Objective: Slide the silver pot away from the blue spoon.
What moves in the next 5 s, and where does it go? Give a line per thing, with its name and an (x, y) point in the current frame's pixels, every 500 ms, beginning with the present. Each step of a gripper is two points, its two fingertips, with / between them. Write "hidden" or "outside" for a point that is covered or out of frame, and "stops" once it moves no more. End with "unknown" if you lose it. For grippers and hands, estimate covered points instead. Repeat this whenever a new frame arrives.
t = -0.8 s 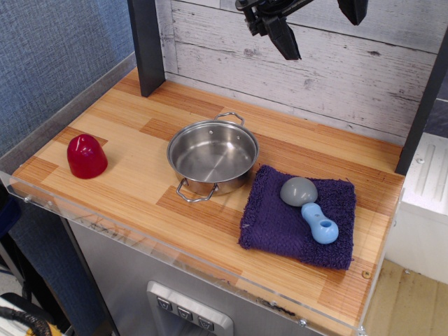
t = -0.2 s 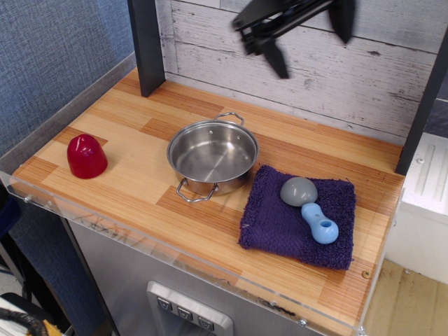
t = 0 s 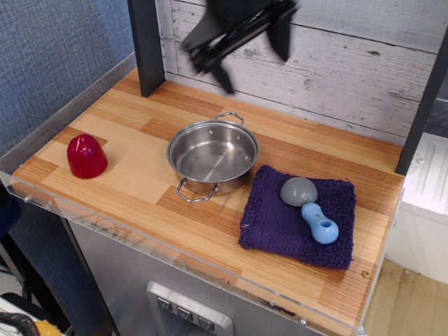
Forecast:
silver pot: (213, 157) (213, 157) (213, 157) (213, 157) (213, 157) (217, 155) (225, 148) (238, 113) (209, 69) (175, 67) (157, 93)
black robot gripper: (231, 93)/(285, 60) (147, 135)/(200, 105) (133, 166)/(182, 140) (142, 183)/(188, 160) (162, 195)/(203, 174) (176, 185)/(194, 174) (186, 176)/(197, 167) (197, 141)/(209, 133) (170, 100)/(182, 91) (140, 98)/(151, 89) (126, 121)/(136, 112)

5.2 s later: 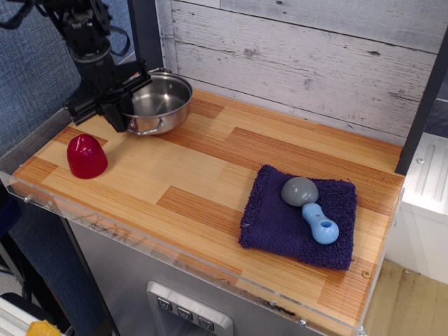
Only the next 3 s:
silver pot: (151, 103) (153, 112) (152, 113) stops
red dome-shaped cup: (87, 156) (87, 158) (87, 161) (87, 165) stops
black robot gripper: (121, 131)/(132, 122) (122, 141)/(134, 132) (115, 148)/(137, 132) (108, 155)/(139, 132) (108, 127)/(145, 101) (111, 90)/(151, 63) (112, 69)/(155, 40)

